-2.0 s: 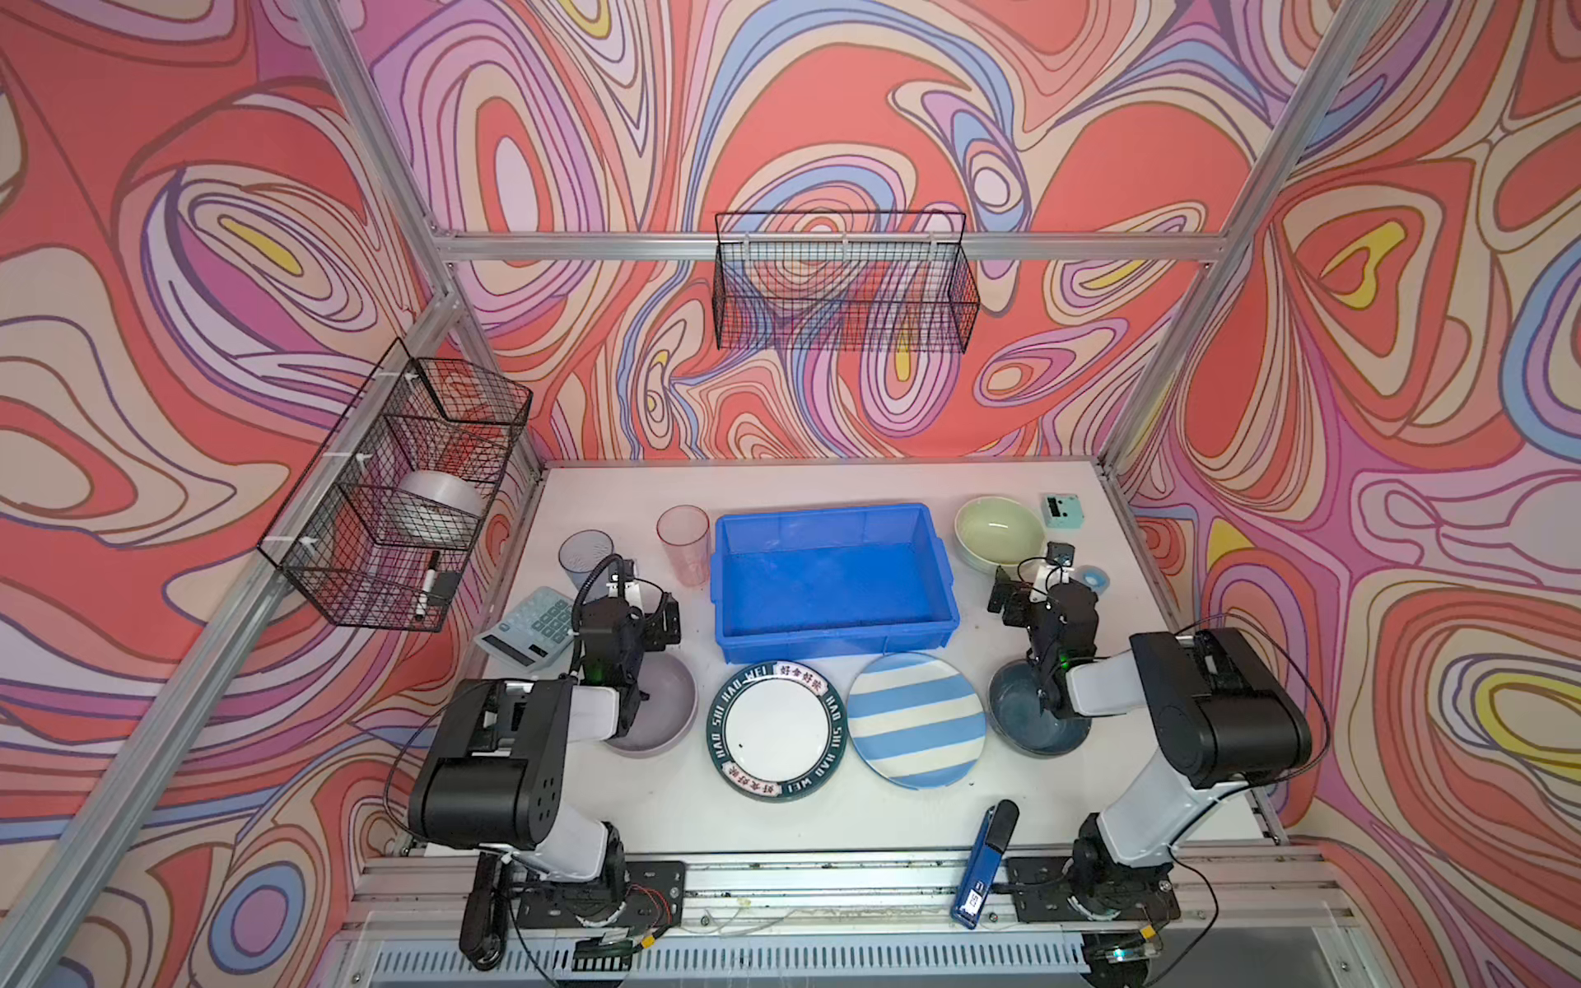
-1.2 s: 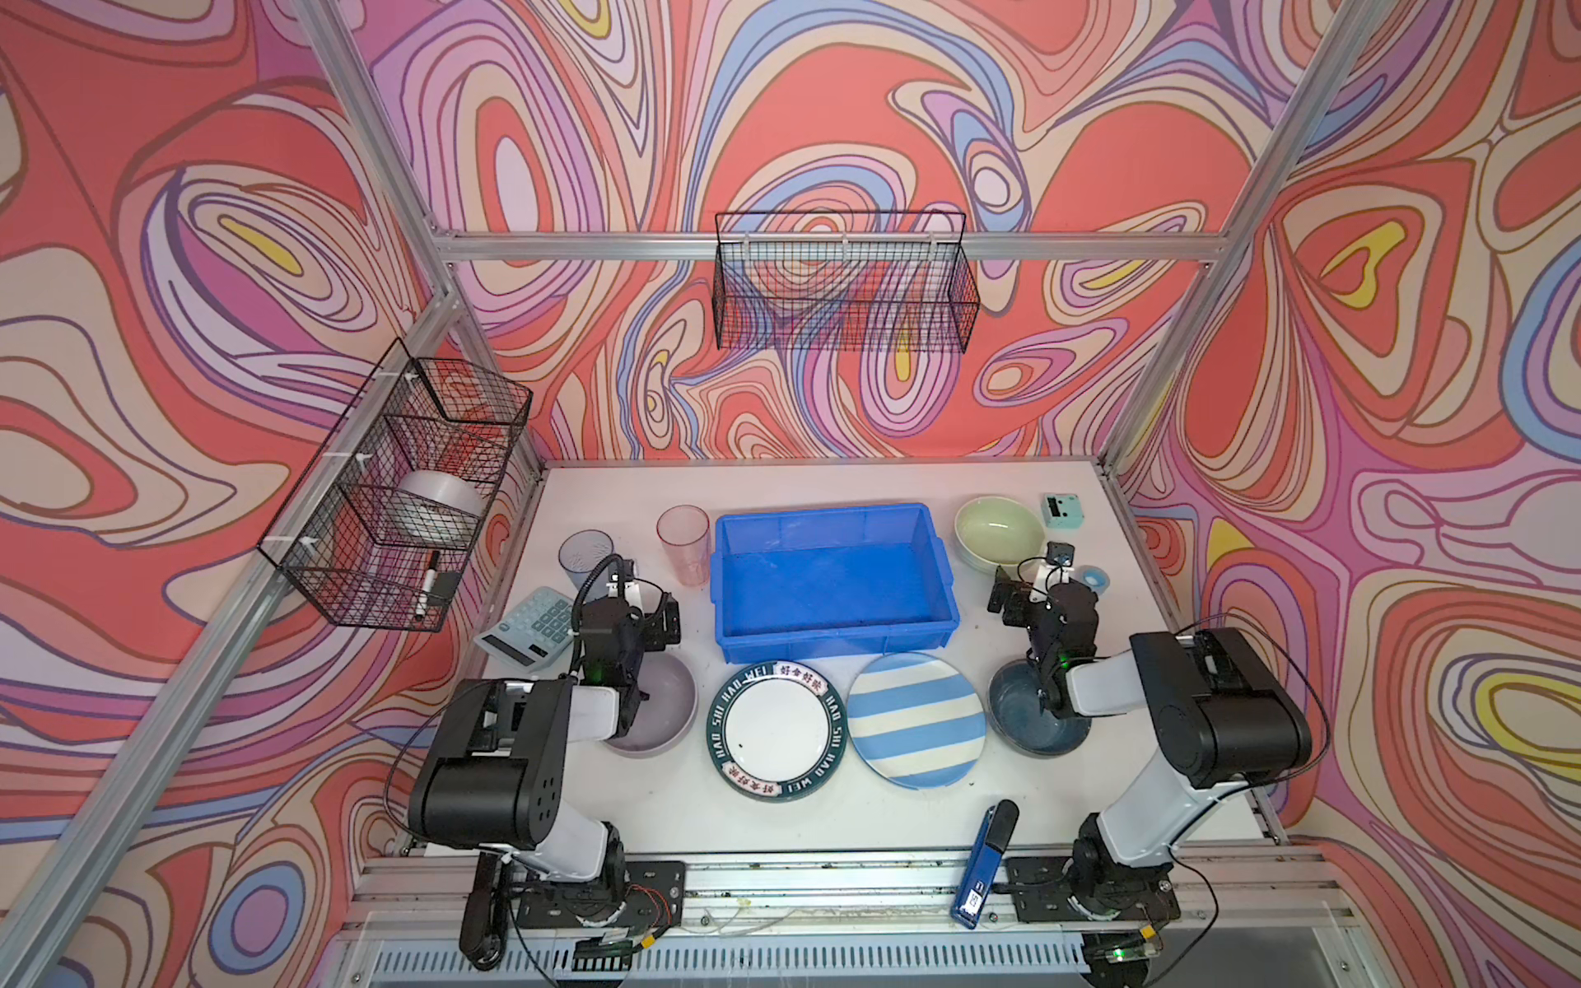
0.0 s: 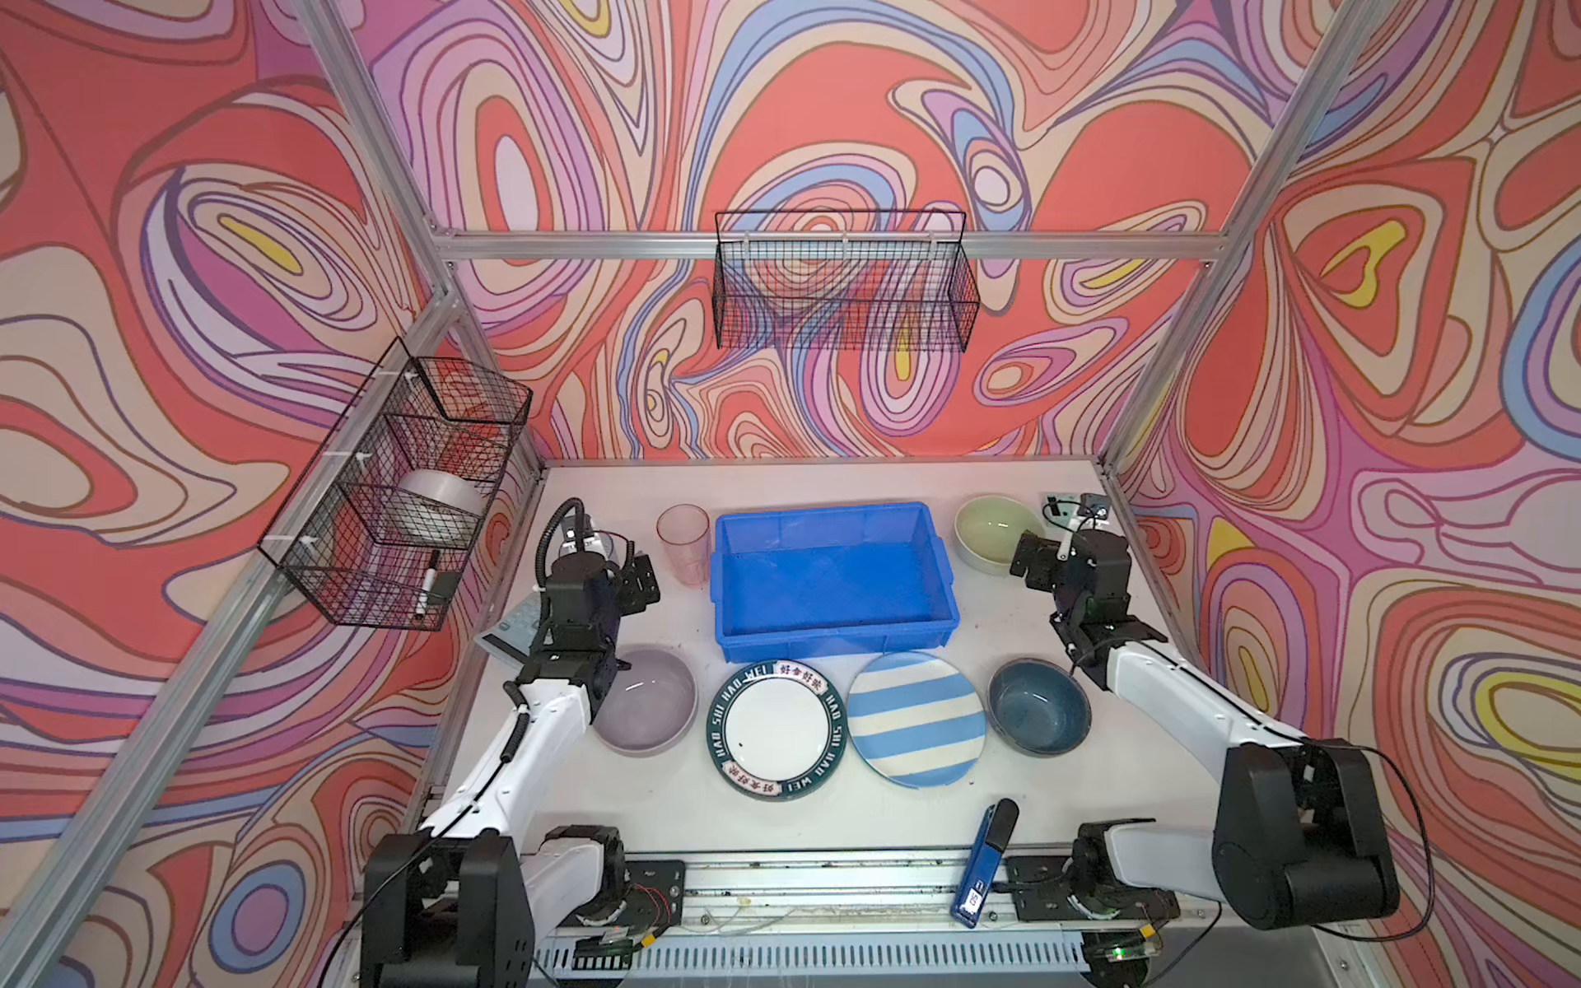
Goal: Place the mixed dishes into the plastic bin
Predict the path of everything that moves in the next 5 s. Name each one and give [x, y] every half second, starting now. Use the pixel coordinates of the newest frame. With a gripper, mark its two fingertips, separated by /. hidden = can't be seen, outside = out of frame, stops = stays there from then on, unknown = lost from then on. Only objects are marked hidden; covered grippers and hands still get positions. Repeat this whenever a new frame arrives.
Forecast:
robot's left gripper: [580, 569]/[640, 556] [598, 596]/[646, 582] [645, 674]/[678, 662] [679, 721]/[698, 714] [699, 755]/[717, 749] [705, 756]/[716, 752] stops
robot's right gripper: [1025, 536]/[1088, 548] [997, 552]/[1049, 560] [908, 619]/[945, 617] [866, 672]/[893, 669] [848, 692]/[870, 690] [843, 702]/[860, 701] [836, 702]/[851, 701] [833, 704]/[844, 703] [832, 705]/[842, 704] [825, 705]/[832, 706] [823, 713]/[828, 713]

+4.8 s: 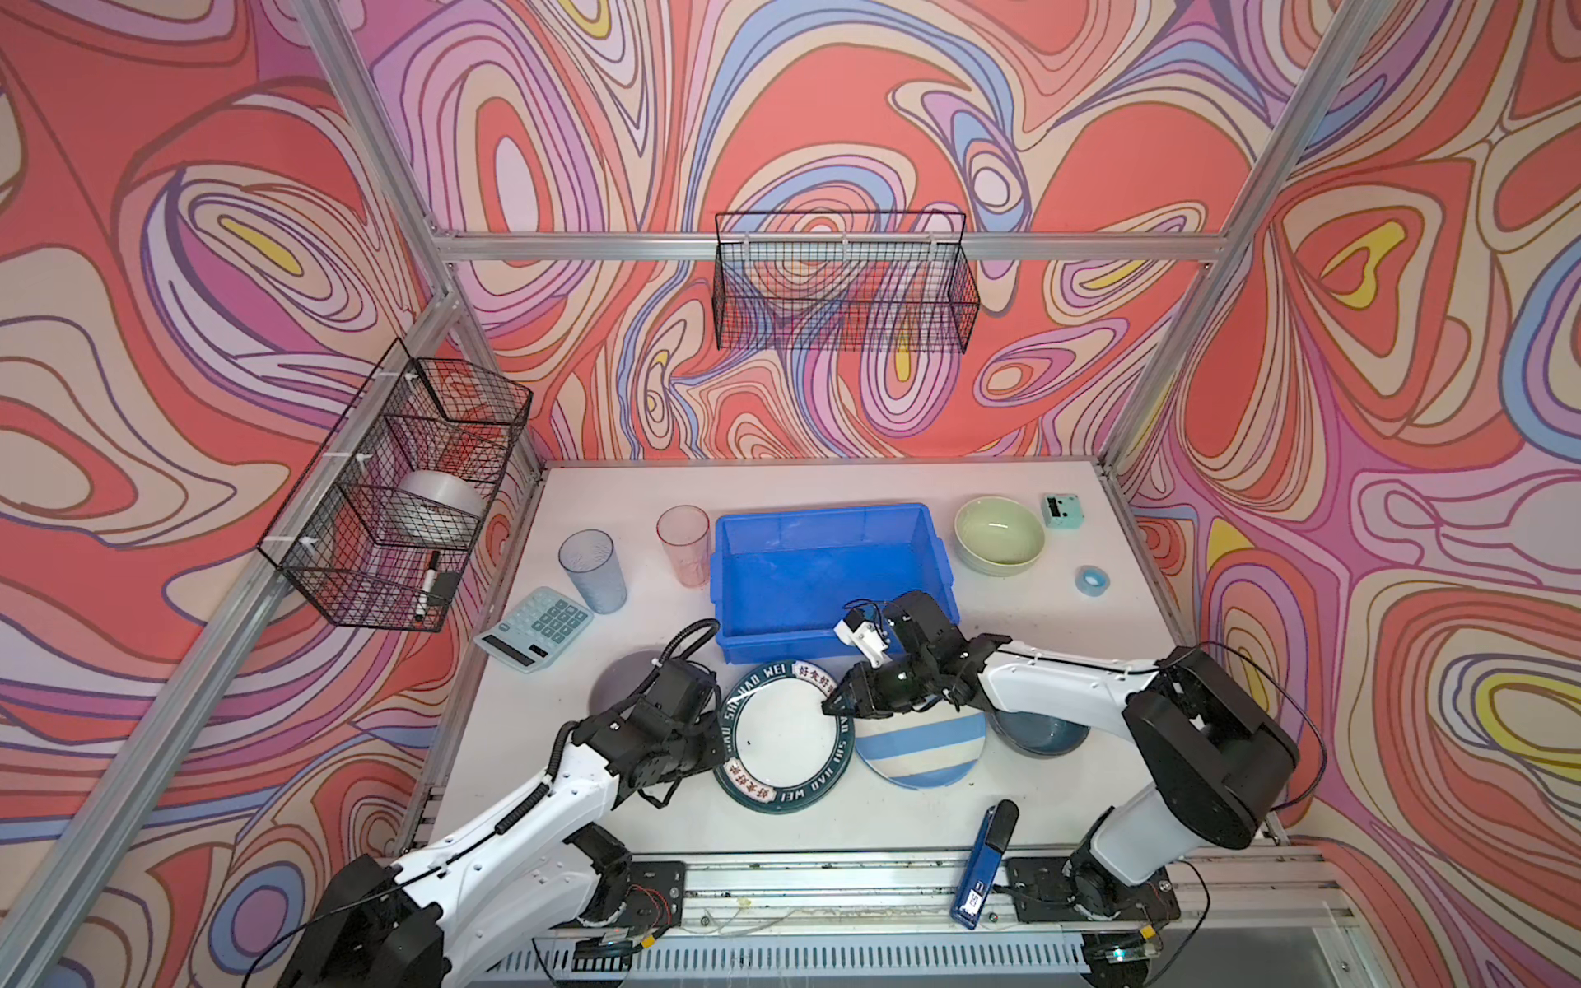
white plate with dark green lettered rim: [783, 734] [784, 732] [789, 715] [810, 633] [831, 574] [821, 559] [808, 569] [798, 578] [790, 588] stops
robot's left gripper: [715, 747]/[721, 745] [708, 747]/[725, 742] [699, 698]/[735, 690] [674, 653]/[740, 648] [670, 635]/[728, 629] [701, 624]/[736, 620] [713, 629]/[731, 627] stops
robot's right gripper: [823, 710]/[830, 711] [828, 719]/[830, 719] [830, 698]/[832, 698] [858, 620]/[861, 620] [881, 560]/[884, 560] [859, 558]/[862, 559] [847, 562]/[849, 563] [840, 578]/[842, 579] [829, 592]/[839, 596] stops

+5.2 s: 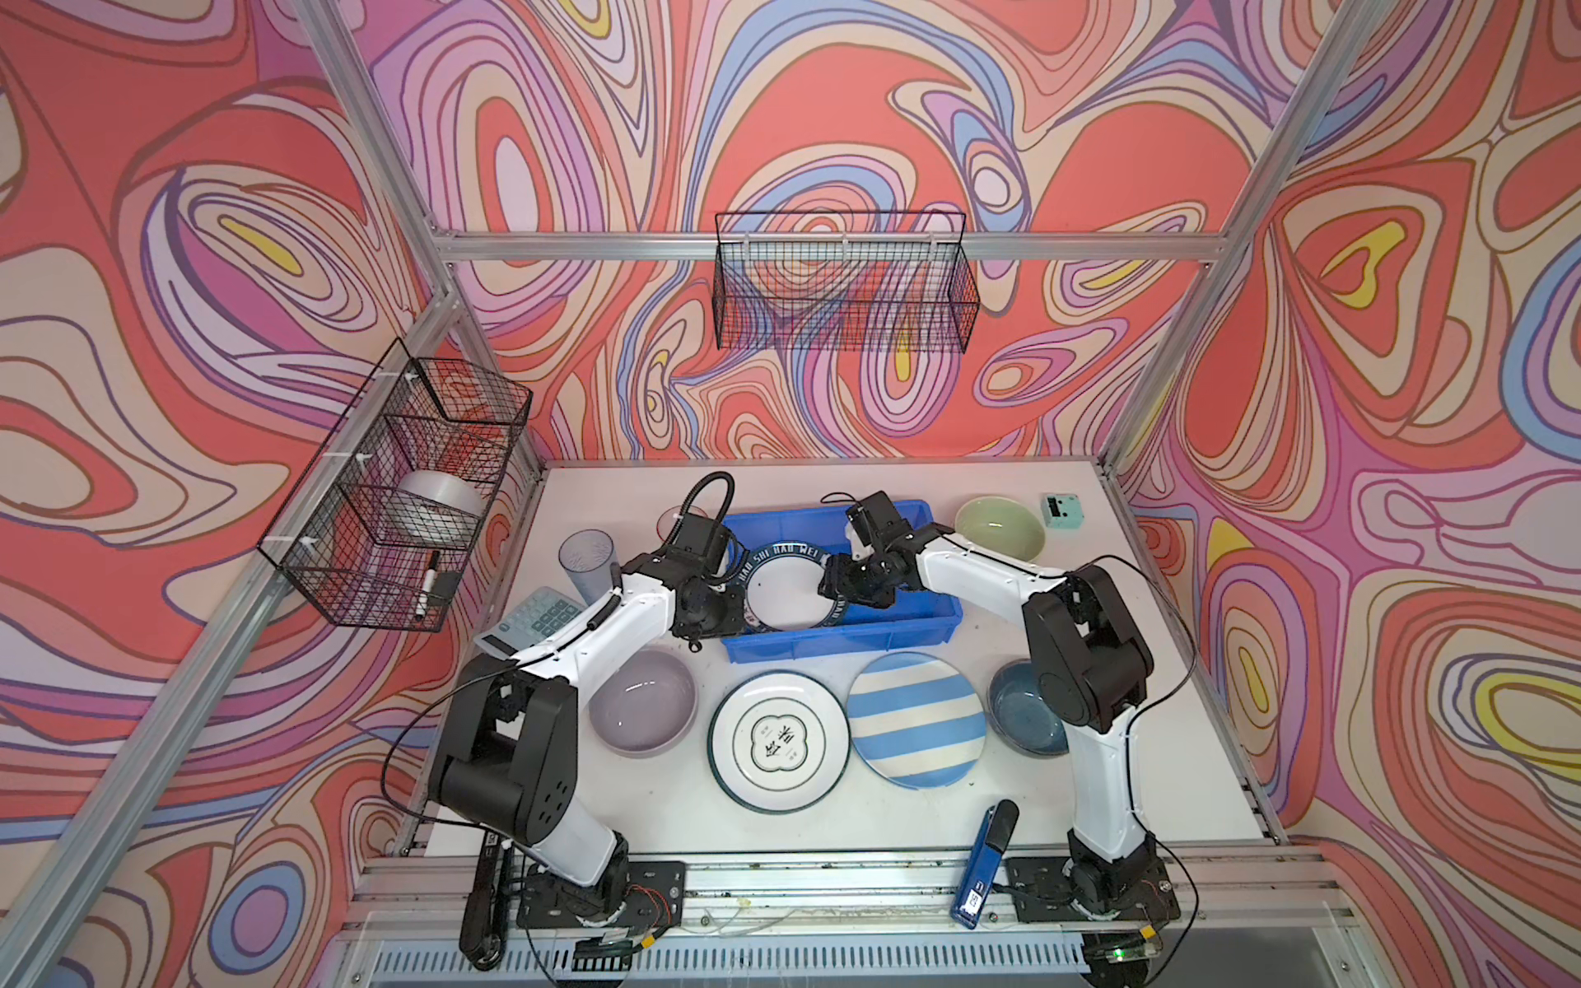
robot's left gripper: [723, 624]/[741, 623] [719, 622]/[746, 620] [704, 616]/[738, 612] [683, 670]/[723, 664] [697, 727]/[726, 722] [705, 753]/[728, 749] [709, 767]/[726, 763] [715, 763]/[729, 760] [717, 763]/[731, 760] stops
robot's right gripper: [819, 591]/[849, 597] [819, 594]/[852, 599] [834, 566]/[868, 570] [834, 612]/[866, 610] [840, 651]/[864, 649] [843, 690]/[864, 690] [840, 706]/[859, 706] [836, 716]/[852, 717] [834, 717]/[845, 718] stops

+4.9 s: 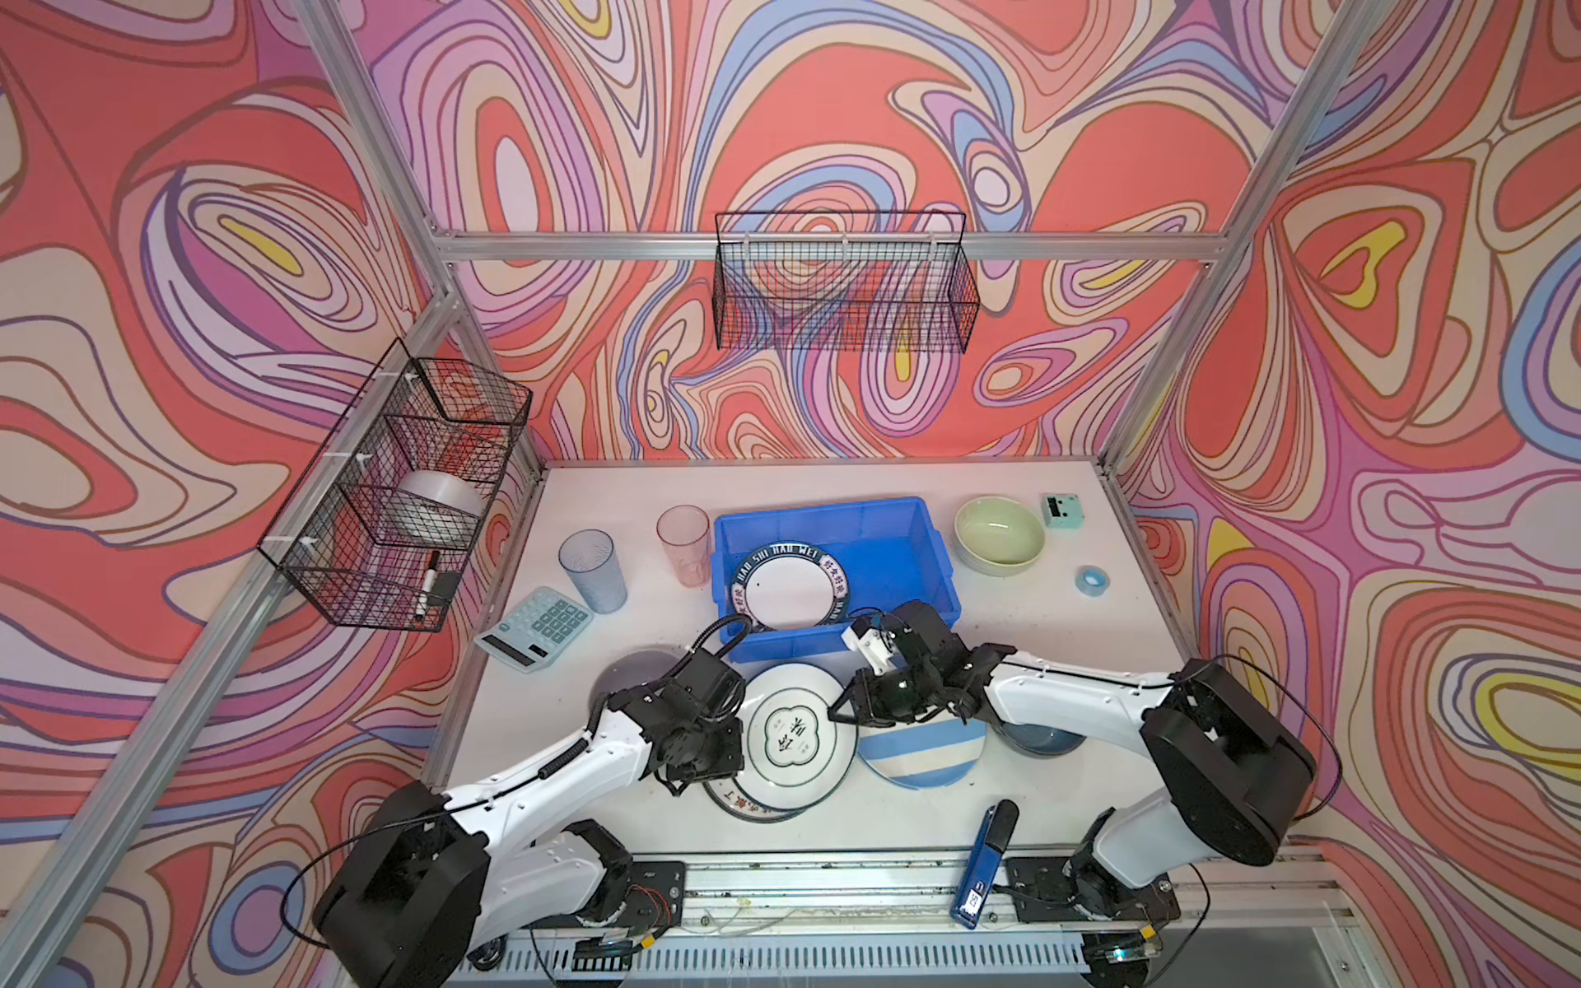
white plate with black emblem: [790, 736] [794, 729] [803, 729] [825, 627] [825, 556] [815, 558] [808, 571] [802, 575] [798, 579] [792, 586] [790, 590]
robot's left gripper: [726, 764]/[741, 762] [725, 748]/[747, 745] [717, 694]/[749, 691] [686, 657]/[715, 652] [703, 626]/[724, 622] [715, 622]/[731, 619] [726, 617]/[740, 615] [718, 619]/[740, 616] [701, 621]/[721, 619] [712, 632]/[721, 631] [718, 633]/[727, 632]
robot's right gripper: [828, 717]/[833, 717] [835, 712]/[838, 713] [845, 710]/[848, 711] [872, 619]/[874, 620] [864, 548]/[867, 549] [853, 549]/[856, 549] [844, 563]/[847, 564] [838, 571]/[840, 572] [836, 574]/[838, 575] [826, 584]/[832, 586] [821, 588]/[838, 593]

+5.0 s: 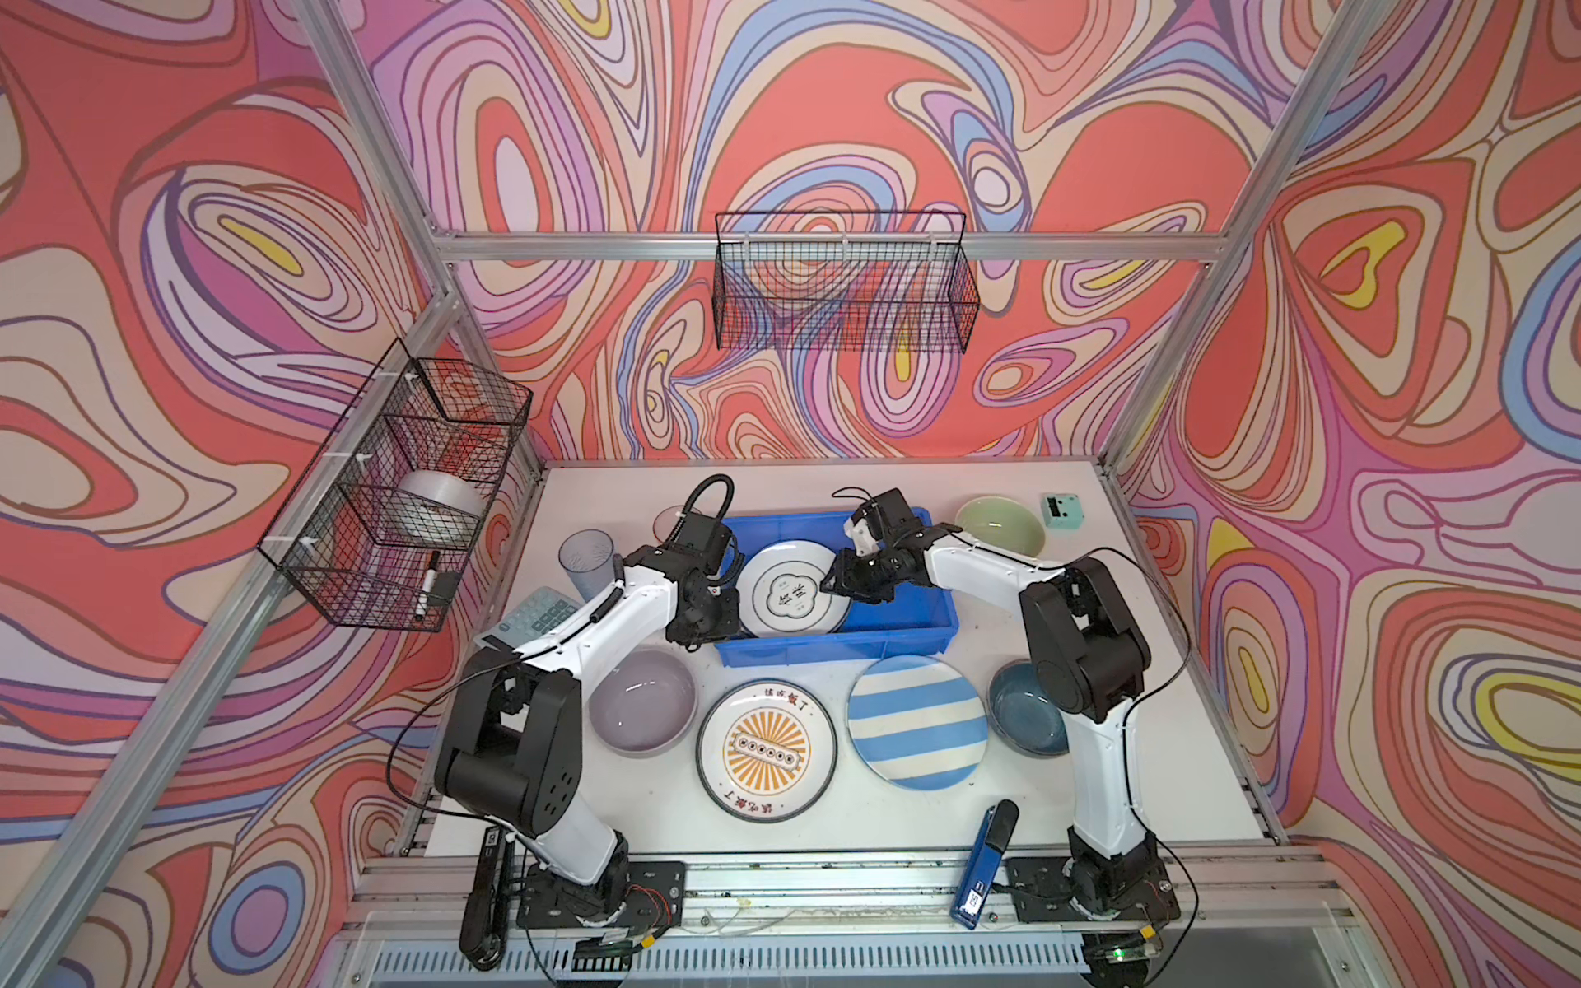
robot's left gripper: [718, 633]/[727, 632] [720, 634]/[729, 633] [722, 636]/[732, 634] [721, 632]/[736, 630] [722, 633]/[736, 630] [715, 630]/[739, 626] [691, 646]/[721, 641] [685, 707]/[707, 701] [696, 756]/[708, 752] [693, 781]/[704, 777] [700, 777]/[708, 774]
robot's right gripper: [821, 588]/[838, 593] [818, 579]/[847, 584] [819, 586]/[852, 590] [817, 589]/[856, 592] [811, 589]/[851, 592] [816, 587]/[857, 588] [830, 562]/[867, 562] [815, 666]/[844, 658] [813, 693]/[838, 687] [805, 702]/[828, 697] [797, 701]/[817, 697]

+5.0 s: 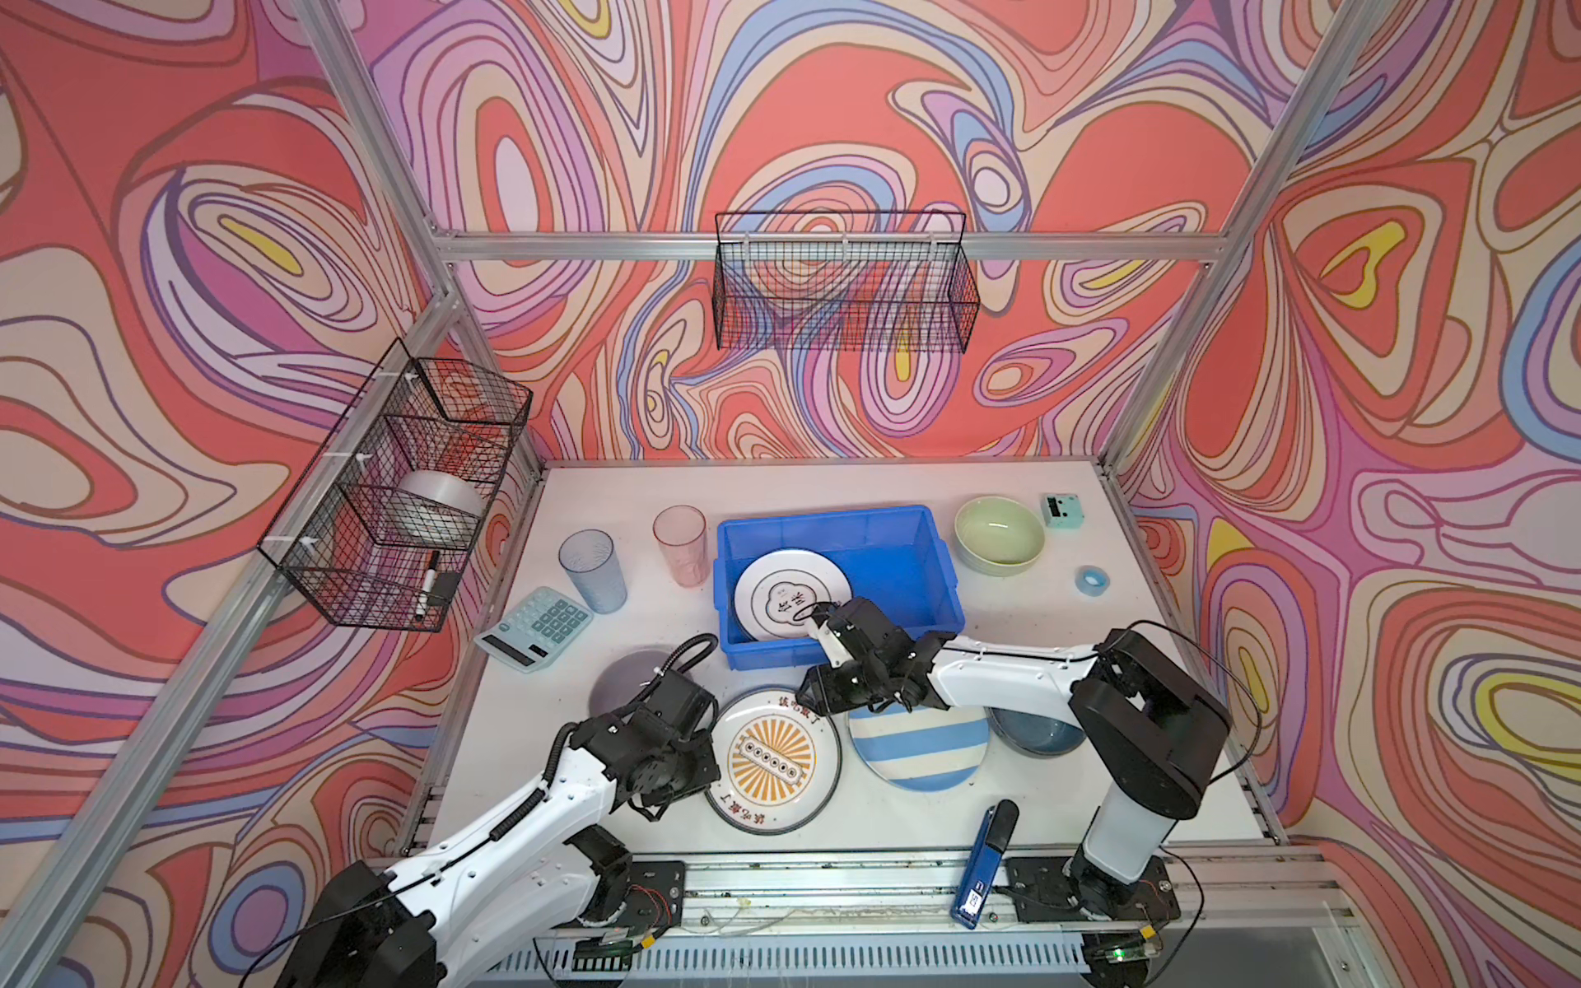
white plate with orange sunburst: [771, 758] [771, 758] [771, 760] [769, 759] [770, 760] [776, 759] [783, 712] [807, 617] [808, 568] [800, 576] [797, 586]
robot's left gripper: [700, 777]/[708, 774] [702, 778]/[709, 775] [702, 779]/[709, 776] [702, 782]/[709, 779] [702, 781]/[710, 778] [703, 765]/[720, 758] [693, 717]/[725, 706] [674, 692]/[707, 681] [688, 661]/[715, 652] [710, 632]/[728, 627] [720, 636]/[735, 632]
robot's right gripper: [797, 701]/[817, 697] [806, 718]/[835, 710] [829, 728]/[854, 723] [818, 724]/[832, 723] [822, 726]/[825, 726] [832, 730]/[834, 730] [841, 679]/[843, 679] [872, 592]/[874, 593] [863, 553]/[865, 553] [852, 561]/[854, 561] [845, 568]/[847, 569]

